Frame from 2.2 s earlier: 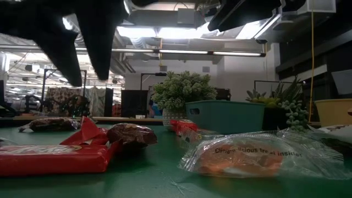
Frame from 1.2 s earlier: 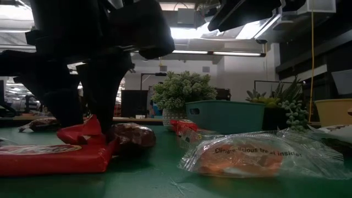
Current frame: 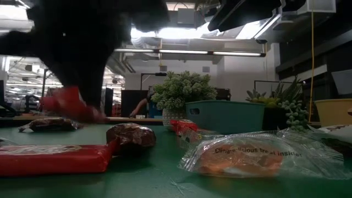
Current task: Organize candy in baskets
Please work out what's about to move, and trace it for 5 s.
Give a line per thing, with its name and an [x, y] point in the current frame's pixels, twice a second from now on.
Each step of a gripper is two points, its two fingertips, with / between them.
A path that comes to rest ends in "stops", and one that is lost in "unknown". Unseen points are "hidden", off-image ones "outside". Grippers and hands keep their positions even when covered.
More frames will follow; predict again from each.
red KitKat bar: [71, 106] [17, 36] hidden hidden hidden hidden hidden hidden hidden hidden hidden
robot's left gripper: [92, 114]/[92, 114] [35, 49]/[35, 49] outside outside outside [50, 34]/[71, 19] [115, 73]/[143, 60] [119, 108]/[149, 98] [125, 118]/[158, 106] [120, 148]/[156, 138] [130, 146]/[151, 140]

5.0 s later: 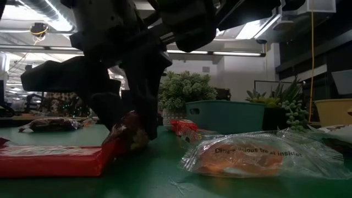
brown wrapped candy bar: [127, 133] [163, 103] [218, 76] [222, 79] [230, 95] hidden hidden hidden hidden hidden hidden
robot's left gripper: [130, 146]/[151, 140] [165, 112]/[180, 106] [218, 81]/[228, 74] [225, 77]/[232, 73] [221, 79]/[231, 76] [221, 78]/[233, 74] stops
robot's right gripper: [219, 22]/[209, 23] [220, 23]/[210, 23] [228, 18]/[218, 21] [266, 10]/[250, 25] [292, 1]/[273, 23] outside outside outside outside outside outside

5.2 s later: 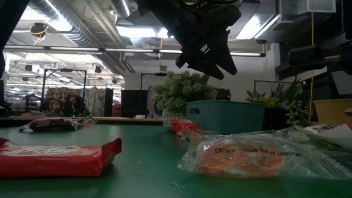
red KitKat bar: hidden hidden [310, 106] [287, 101] [256, 94] [253, 93] [250, 92] [236, 76] [229, 59] [222, 53] [219, 52]
robot's left gripper: [223, 77]/[235, 72] [225, 77]/[236, 72] [233, 75]/[244, 64] [239, 69]/[249, 54] [240, 66]/[250, 49] [231, 74]/[243, 59] [231, 73]/[243, 58] [209, 64]/[218, 50] [205, 61]/[213, 47] [211, 56]/[219, 44] [213, 53]/[216, 49]
robot's right gripper: outside outside [322, 96]/[322, 96] [267, 83]/[267, 83] [244, 75]/[244, 75] [243, 76]/[243, 76] [238, 71]/[238, 71] [232, 63]/[232, 63] [222, 39]/[222, 39] [217, 33]/[217, 33] [213, 30]/[213, 30]

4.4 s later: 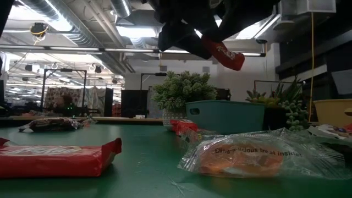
red KitKat bar: [223, 53] [220, 52] [218, 52] [176, 37] [117, 13] hidden hidden hidden hidden hidden hidden
brown wrapped candy bar: [51, 125] [51, 125] [51, 125] [51, 125] [51, 125] [51, 125] [51, 125] [51, 125] [51, 125] [58, 121] [93, 104]
robot's left gripper: [210, 57]/[220, 42] [213, 53]/[216, 48] [213, 53]/[216, 49] [189, 51]/[190, 47] [50, 4]/outside outside outside [19, 51]/[19, 53] [56, 106]/[59, 110] [42, 125]/[42, 131] [46, 127]/[47, 132]
robot's right gripper: [217, 34]/[217, 34] [214, 30]/[214, 30] [214, 29]/[213, 30] [237, 13]/[226, 20] [254, 13]/[239, 22] [255, 14]/[240, 23] [255, 15]/[241, 23] [256, 16]/[241, 24] [260, 19]/[245, 26] stops

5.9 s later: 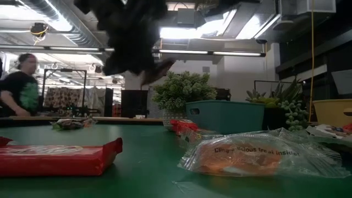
brown wrapped candy bar: [157, 71] [167, 49] [177, 26] [185, 9] [194, 24] [224, 59] [225, 71] [230, 86] [236, 101] [238, 107] [238, 107]
robot's left gripper: [152, 82]/[157, 76] [189, 29]/[191, 19] [193, 11]/outside [192, 12]/outside [183, 39]/[188, 21] [177, 53]/[183, 35] [169, 66]/[176, 52] [116, 100]/[123, 97] [75, 100]/[83, 104] [67, 119]/[77, 123] [54, 124]/[64, 130]
robot's right gripper: outside/[218, 5] outside outside outside [205, 1]/[205, 1] [235, 44]/[235, 44] [233, 51]/[232, 51] [236, 51]/[228, 51] stops

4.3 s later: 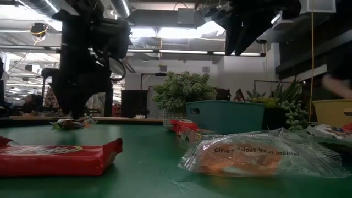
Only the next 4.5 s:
brown Snickers bar: [68, 124] [65, 124] [63, 124] [82, 114] [129, 81] [165, 49] [174, 37] [179, 28] [178, 25] [179, 24]
robot's left gripper: [67, 114]/[76, 119] [61, 121]/[72, 126] [55, 125]/[62, 129] [74, 120]/[78, 121] [124, 84]/[127, 81] [165, 48]/[168, 41] [178, 38]/[180, 32] [174, 33]/[176, 26] stops
robot's right gripper: [236, 50]/[228, 50] [236, 50]/[228, 50] [236, 50]/[228, 50] [236, 50]/[228, 50] [231, 38]/[222, 41] [207, 21]/[199, 24] [208, 18]/[199, 21] [206, 20]/[199, 24] [208, 12]/[200, 18] [204, 12]/[200, 14]

